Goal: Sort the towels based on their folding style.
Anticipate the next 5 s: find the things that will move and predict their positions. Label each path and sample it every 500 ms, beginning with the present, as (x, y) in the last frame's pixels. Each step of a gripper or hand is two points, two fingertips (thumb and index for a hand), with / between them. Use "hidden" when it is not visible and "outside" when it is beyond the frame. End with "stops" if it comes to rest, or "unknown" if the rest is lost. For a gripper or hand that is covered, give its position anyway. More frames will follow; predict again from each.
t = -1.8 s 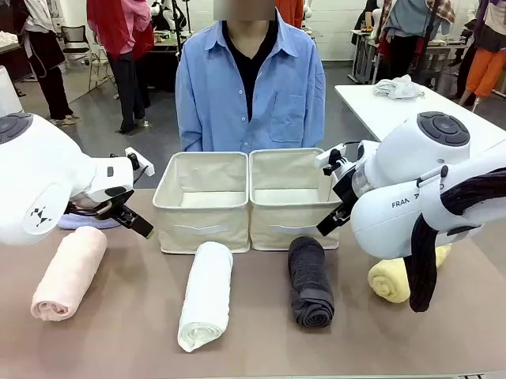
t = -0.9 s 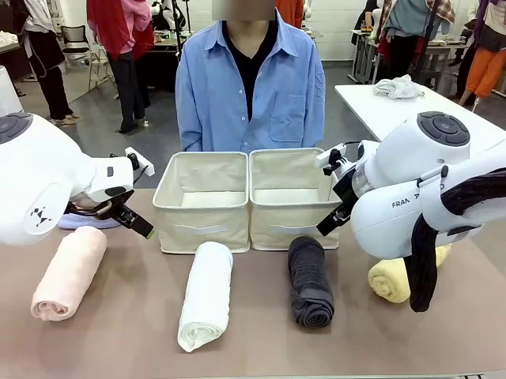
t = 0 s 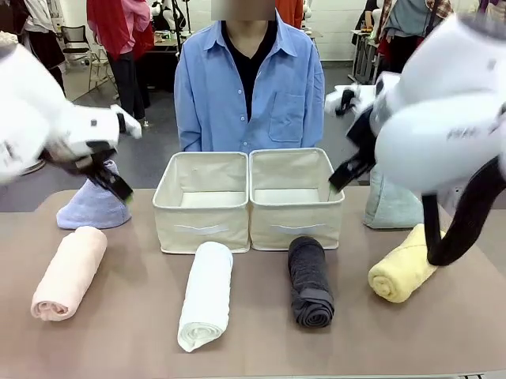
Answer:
hand on the right: outside outside outside outside outside outside outside outside (277, 134)/(284, 146) (290, 222)/(325, 239) (293, 264)/(340, 286)
robot's left gripper: (131, 208)/(105, 189) (103, 143)/(72, 117) (100, 140)/(70, 113) (107, 142)/(85, 120) (43, 124)/(48, 114) outside outside outside outside outside outside
robot's right gripper: (361, 175)/(332, 194) (381, 130)/(348, 152) (383, 127)/(349, 149) (383, 123)/(358, 141) (420, 110)/(422, 113) (460, 125)/(475, 122) (467, 119)/(482, 117) stops

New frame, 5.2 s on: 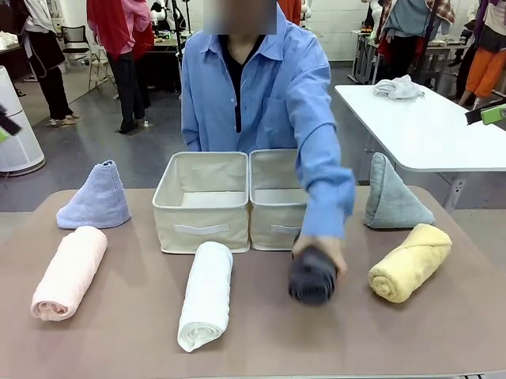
dark gray rolled towel: (313, 268) (295, 166) (292, 167) (288, 185) stops
pink rolled towel: (70, 274) (70, 274) (70, 274) (70, 274) (70, 274) (70, 274) (70, 274) (70, 274) (70, 274) (70, 274) (109, 216)
lavender-blue triangular folded towel: (96, 201) (96, 201) (96, 201) (96, 201) (96, 201) (97, 200) (96, 199) (55, 180) (6, 148) (0, 154) hidden
hand on the left: outside outside (239, 150)/(236, 156) (252, 150)/(258, 155) (247, 127)/(243, 130) (225, 108)/(219, 113) (226, 110)/(221, 114) (236, 111)/(233, 117) (219, 107)/(211, 106) (114, 227)/(65, 229) (136, 186)/(101, 196)
hand on the right: (294, 257)/(339, 282) (295, 149)/(303, 180) (285, 152)/(283, 179) (278, 180)/(273, 198) (260, 119)/(266, 127) outside outside outside outside outside outside
robot's left gripper: (7, 143)/(21, 135) (67, 157)/(74, 140) (88, 175)/(96, 158) (96, 188)/(103, 172) (107, 189)/(109, 185) (108, 184)/(109, 183) (106, 184)/(107, 181) (60, 157)/(63, 155) outside/(4, 120) outside outside

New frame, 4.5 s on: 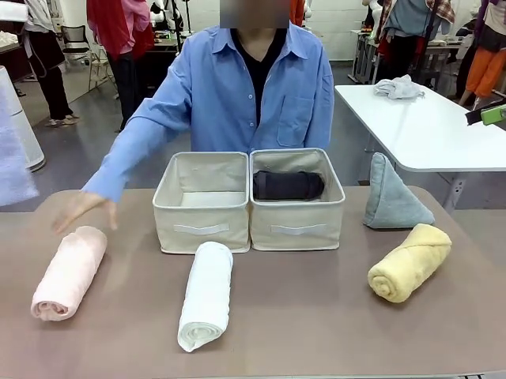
pink rolled towel: (70, 274) (109, 216) (149, 158) (241, 111) (293, 160) (294, 178) (292, 187) (291, 195) stops
lavender-blue triangular folded towel: (0, 154) hidden hidden hidden (23, 141) (61, 142) (66, 142) (83, 142) (114, 140) (27, 156) (14, 164)
hand on the left: (114, 227)/(65, 229) (136, 186)/(101, 196) (158, 145)/(137, 163) (224, 110)/(232, 124) (285, 150)/(295, 169) (294, 162)/(300, 186) (302, 173)/(301, 196) (303, 169)/(298, 187) (267, 111)/(271, 116) (227, 97)/(222, 102) (222, 111)/(215, 115)
robot's left gripper: outside outside outside outside (29, 114)/(33, 111) (71, 123)/(73, 119) (71, 123)/(74, 119) (84, 115)/(86, 111) (150, 120)/(151, 116) (7, 134)/(12, 129) (17, 141)/(21, 136)

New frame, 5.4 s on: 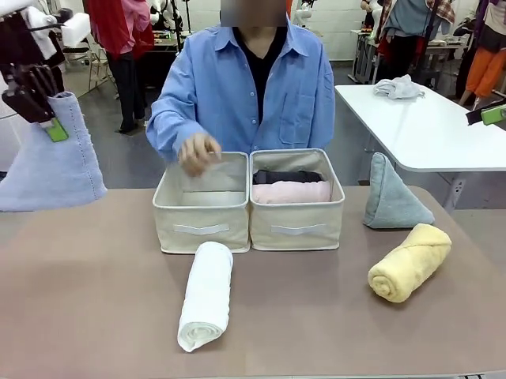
white rolled towel: (206, 296) (206, 296) (208, 271) (218, 157) (219, 104) (241, 121) (293, 173) (292, 199) (292, 210) stops
lavender-blue triangular folded towel: (54, 162) (0, 183) (0, 189) (11, 179) (67, 141) (95, 134) (90, 133) (103, 135) (146, 132) (182, 139) (194, 154)
hand on the left: (219, 159)/(206, 160) (226, 276)/(179, 302) (221, 257)/(181, 289) (209, 139)/(197, 166) (212, 95)/(206, 108) (235, 112)/(233, 125) (289, 157)/(296, 179) (297, 185)/(297, 204) (316, 199)/(306, 214) (328, 198)/(313, 211) (322, 198)/(302, 212)
robot's left gripper: (62, 141)/(65, 136) outside outside outside (87, 117)/(90, 112) (103, 114)/(106, 109) (101, 114)/(104, 109) (107, 118)/(111, 114) (164, 111)/(167, 106) (192, 122)/(195, 116) (208, 140)/(210, 135)

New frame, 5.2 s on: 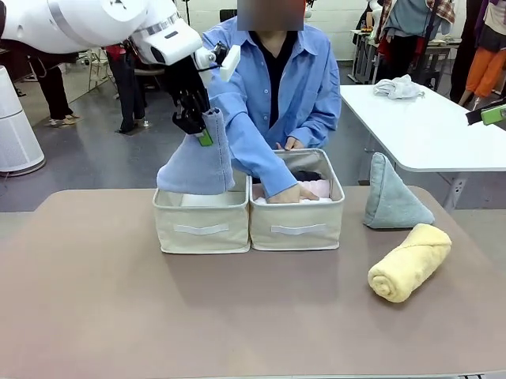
lavender-blue triangular folded towel: (198, 160) (204, 174) (209, 189) (213, 195) (217, 201) (220, 205) stops
hand on the left: (319, 199)/(296, 212) (321, 199)/(300, 212) (324, 198)/(304, 211) (321, 198)/(301, 211) (318, 199)/(298, 211) (314, 196)/(296, 208) (308, 189)/(295, 201) (304, 167)/(296, 175) outside outside outside
robot's left gripper: (209, 145)/(211, 140) (215, 164)/(217, 159) (220, 178)/(222, 173) (220, 189)/(223, 184) (215, 198)/(227, 178) (216, 197)/(227, 178) (213, 197)/(227, 175) (146, 176)/(172, 155) (30, 189)/(62, 162) (34, 188)/(67, 161) (35, 182)/(65, 154)

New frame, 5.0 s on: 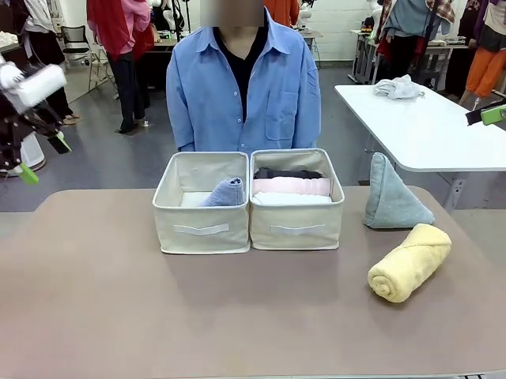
yellow rolled towel: (410, 263) (410, 263) (410, 263) (410, 263) (409, 261) (405, 250) (402, 240) (364, 198) (317, 149) (298, 152) (296, 188)
hand on the right: outside outside outside (339, 144)/(358, 150) (383, 221)/(431, 243) (388, 221)/(426, 244) (392, 221)/(421, 244) (363, 185)/(376, 205) (325, 140)/(320, 156) (304, 145)/(296, 159) (294, 184)/(294, 196)
robot's left gripper: (35, 182)/(65, 154) outside outside stops
robot's right gripper: (468, 121)/(482, 119) (466, 122)/(474, 124) (436, 133)/(434, 141) (404, 133)/(399, 148) outside outside outside outside outside outside (455, 137)/(455, 160)

